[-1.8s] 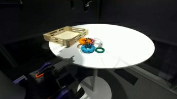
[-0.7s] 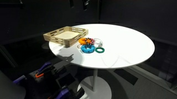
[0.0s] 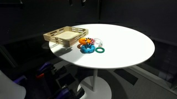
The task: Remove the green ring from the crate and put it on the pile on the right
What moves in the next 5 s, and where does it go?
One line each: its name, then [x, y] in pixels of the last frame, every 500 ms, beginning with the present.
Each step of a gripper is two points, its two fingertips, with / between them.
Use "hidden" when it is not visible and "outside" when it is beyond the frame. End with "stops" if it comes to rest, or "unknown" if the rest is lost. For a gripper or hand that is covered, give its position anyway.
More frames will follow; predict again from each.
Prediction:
gripper: [83, 7]/[72, 6] [79, 16]/[70, 15] [79, 20]/[69, 19] [79, 20]/[70, 19] [80, 20]/[71, 19] [82, 20]/[73, 19] [82, 26]/[73, 25] [82, 28]/[73, 26] [81, 29]/[73, 27] [82, 31]/[74, 30] [82, 33]/[74, 31]

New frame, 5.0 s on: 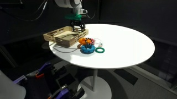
lime green ring: [80, 35] [80, 34] [80, 34] [80, 33] [80, 31] [79, 28] [82, 25] [86, 26] [91, 30] [90, 34] [89, 37]
gripper: [82, 33]/[74, 31] [82, 33]/[74, 32] [80, 34]/[76, 34] [79, 34]/[77, 34] [79, 32]/[78, 32] [77, 28]/[76, 28] [79, 25]/[78, 25] [86, 26]/[85, 25] [90, 31]/[88, 30] [88, 35]/[86, 35] [90, 35]/[84, 33]

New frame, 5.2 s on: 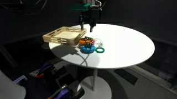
lime green ring: [89, 39] [89, 39] [89, 39] [89, 39] [89, 39] [89, 39] [90, 39] [91, 40] [92, 40] [93, 41] [95, 42]
wooden crate: [66, 35] [66, 35] [66, 35] [66, 35] [67, 35] [68, 36] [68, 37] [69, 37] [70, 38] [71, 39] [72, 39]
orange ring: [85, 41] [85, 41] [85, 41] [85, 41] [85, 41] [85, 41] [85, 42] [86, 42] [87, 43] [88, 44] [89, 44]
blue ring: [88, 49] [88, 49] [88, 49] [88, 49] [88, 49] [88, 49] [88, 49] [88, 50] [88, 51] [89, 51] [89, 52]
clear ring with beads: [98, 43] [98, 43] [98, 43] [98, 43] [98, 43] [98, 43] [98, 43] [100, 43] [101, 44] [102, 44] [104, 45]
black and white striped ring: [89, 41] [89, 41] [89, 41] [89, 41] [89, 41] [89, 41] [89, 42] [90, 43] [91, 43] [92, 44] [93, 45]
red ring: [91, 42] [91, 42] [91, 42] [91, 42] [91, 42] [91, 42] [92, 42] [92, 43] [93, 43] [95, 44] [96, 44]
gripper: [91, 32]/[83, 30] [88, 30]/[80, 29] [87, 33]/[79, 32] [84, 36]/[81, 35] [84, 36]/[83, 36] [85, 36]/[83, 36] [84, 38]/[83, 37] [85, 39]/[84, 38] [87, 40]/[86, 39] [88, 40]/[86, 40] [89, 41]/[88, 41]

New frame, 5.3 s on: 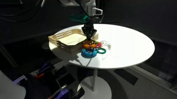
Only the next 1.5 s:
gripper: [90, 42]/[88, 41] [92, 40]/[86, 38] [91, 35]/[83, 32] [86, 28]/[78, 26]

